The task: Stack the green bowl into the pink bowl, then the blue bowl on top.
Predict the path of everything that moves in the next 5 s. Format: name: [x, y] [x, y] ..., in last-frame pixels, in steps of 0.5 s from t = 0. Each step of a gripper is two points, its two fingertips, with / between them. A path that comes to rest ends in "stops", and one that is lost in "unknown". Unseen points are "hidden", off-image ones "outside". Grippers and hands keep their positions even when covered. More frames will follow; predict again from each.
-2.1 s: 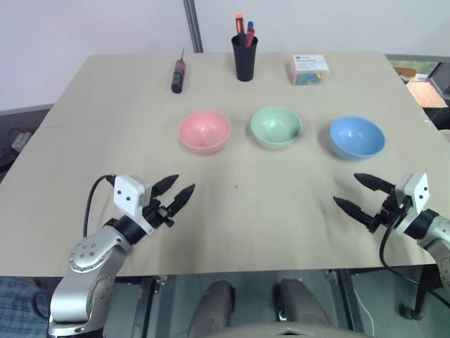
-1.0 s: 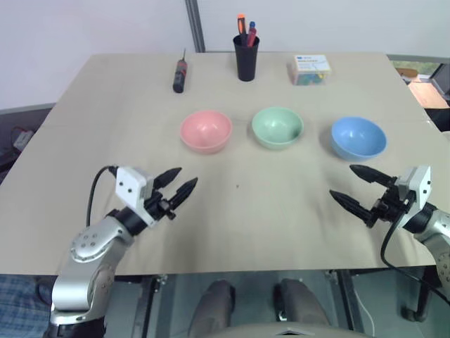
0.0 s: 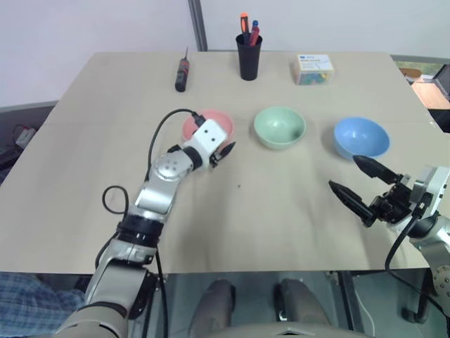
pink bowl: [208, 130] [218, 143] [230, 160] [248, 175] [262, 184] [258, 184] [258, 183] [258, 185] [254, 198] stops
green bowl: [278, 127] [278, 127] [278, 127] [278, 127] [277, 127] [275, 127] [274, 127] [271, 124] [267, 132] [264, 157] [261, 182]
left gripper: [220, 134]/[236, 142] [231, 152]/[242, 159] [242, 177]/[247, 183] [256, 187]/[260, 203] [253, 175]/[260, 211] [190, 167]/[210, 190] [158, 169]/[186, 189] [155, 171]/[185, 194] [160, 167]/[190, 192] [171, 161]/[197, 188] [183, 156]/[205, 185]
right gripper: [352, 156]/[328, 181] [357, 155]/[332, 180] [359, 156]/[334, 180] [356, 155]/[331, 179] [344, 150]/[321, 174] [304, 123]/[285, 149] [265, 123]/[252, 150] [258, 135]/[252, 152] [258, 147]/[256, 155] [257, 172]/[259, 185] [256, 197]/[261, 214]

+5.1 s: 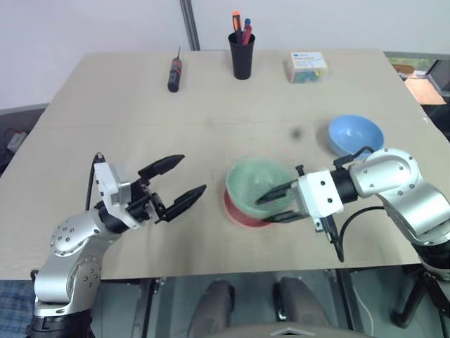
green bowl: [260, 187] [256, 196] [257, 196] [257, 196] [257, 196] [255, 194] [256, 193] stops
blue bowl: [358, 137] [358, 137] [358, 137] [356, 131] [323, 126] [281, 160] [258, 188] stops
left gripper: [185, 155]/[206, 184] [192, 151]/[213, 181] [200, 146]/[221, 177] [211, 143]/[231, 173] [212, 143]/[232, 174] [203, 144]/[224, 173] [190, 150]/[212, 176] [177, 156]/[202, 181] [174, 157]/[199, 181] stops
right gripper: [256, 202]/[262, 220] [293, 161]/[289, 186] [342, 115]/[323, 139] [348, 136]/[334, 150] [329, 137]/[310, 149] [291, 163]/[286, 184] [295, 172]/[297, 196] [347, 159]/[345, 181] [362, 167]/[361, 190] [362, 164]/[360, 187] [360, 164]/[357, 187]

